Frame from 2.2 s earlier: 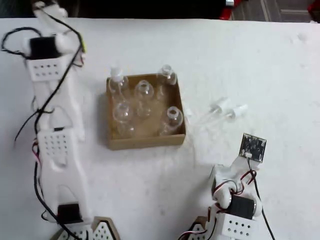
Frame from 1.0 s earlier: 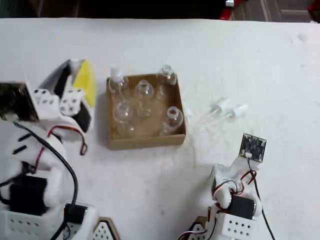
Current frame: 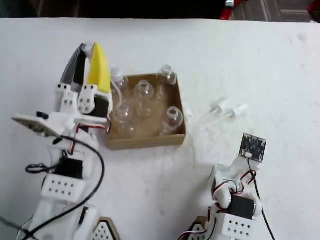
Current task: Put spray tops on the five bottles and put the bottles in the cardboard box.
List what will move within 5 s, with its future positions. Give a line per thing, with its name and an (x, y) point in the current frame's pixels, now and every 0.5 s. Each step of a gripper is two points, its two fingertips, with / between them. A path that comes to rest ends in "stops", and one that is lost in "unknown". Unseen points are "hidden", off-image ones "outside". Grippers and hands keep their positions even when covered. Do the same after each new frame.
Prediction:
white spray top: (93, 59) (98, 61) (105, 74) (112, 87) (116, 96) (117, 99) (118, 103) hidden hidden (122, 110) (122, 110)
left gripper: (83, 43)/(95, 43) (90, 46)/(102, 46) (97, 61)/(110, 61) (105, 75)/(118, 76) (110, 84)/(123, 85) (112, 85)/(125, 86) (113, 87)/(127, 87) (115, 85)/(128, 85) (113, 84)/(127, 83) (106, 91)/(119, 89) (107, 92)/(121, 91)

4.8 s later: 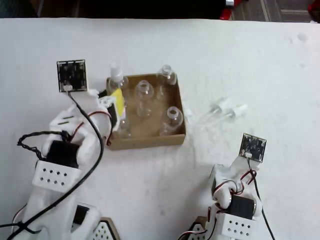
left gripper: (106, 91)/(119, 89) (109, 95)/(123, 94) (103, 90)/(118, 89) (61, 89)/(77, 85) (55, 124)/(69, 120) (63, 131)/(77, 128) stops
right gripper: (222, 167)/(235, 170) (222, 167)/(235, 170) (222, 167)/(235, 170) (222, 167)/(235, 170) (222, 167)/(235, 170) (222, 167)/(235, 170) (224, 158)/(238, 161) (227, 149)/(241, 152) (236, 125)/(250, 129) (237, 118)/(254, 119) (211, 106)/(227, 105)

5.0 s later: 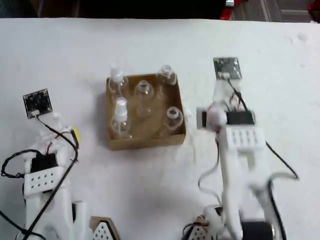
white spray top: (189, 120) (189, 120) (189, 120) (189, 120) (189, 120) (189, 120) (189, 120) hidden hidden (213, 119) (213, 119)
right gripper: (211, 106)/(227, 105) (200, 109)/(215, 107) (195, 108)/(210, 106) (194, 106)/(209, 104) (194, 104)/(209, 101) (191, 111)/(206, 109) (189, 117)/(203, 114) (202, 118)/(216, 117) (215, 115)/(229, 116) (217, 110)/(231, 110) (207, 103)/(221, 101)

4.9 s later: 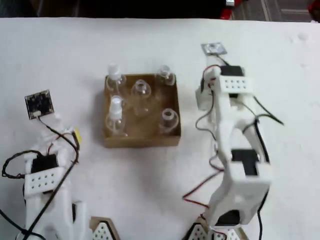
white spray top: (213, 119) hidden hidden hidden hidden hidden hidden (149, 37) (131, 22) (126, 27) (127, 37)
right gripper: (206, 101)/(221, 100) (207, 111)/(221, 109) (208, 110)/(219, 109) (209, 110)/(217, 108) (213, 99)/(221, 98) (214, 85)/(223, 84) (188, 65)/(201, 62) (142, 35)/(155, 32) (125, 22)/(138, 18) (120, 27)/(132, 24) (121, 37)/(133, 34)

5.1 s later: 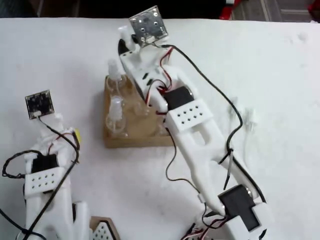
white spray top: (127, 39) (133, 23) (135, 30) (138, 38) (140, 51) (142, 65) (146, 75) (147, 80) (150, 85) stops
clear plastic bottle: (141, 97) (142, 97) (142, 97) (142, 97) (144, 100) (146, 102) (148, 103) (149, 105) stops
right gripper: (121, 39)/(133, 35) (126, 23)/(138, 20) (128, 30)/(141, 27) (131, 37)/(143, 34) (134, 50)/(145, 46) (136, 62)/(147, 59) (140, 72)/(150, 68) (141, 78)/(151, 74) (142, 80)/(155, 74) (143, 78)/(158, 74) (142, 77)/(155, 74)

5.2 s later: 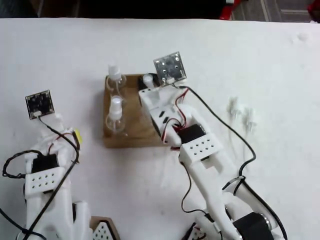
white spray top: (149, 84) (148, 84) (149, 88) (155, 89) (151, 88) (147, 88) (149, 84) (151, 82) (151, 82) (149, 85) (148, 89)
right gripper: (141, 76)/(154, 74) (139, 76)/(151, 73) (141, 80)/(153, 77) (147, 81)/(159, 79) (142, 81)/(155, 80) (138, 80)/(152, 80) (140, 76)/(154, 77) (144, 73)/(157, 75) (143, 74)/(157, 76) (141, 74)/(157, 74) (139, 75)/(158, 71)

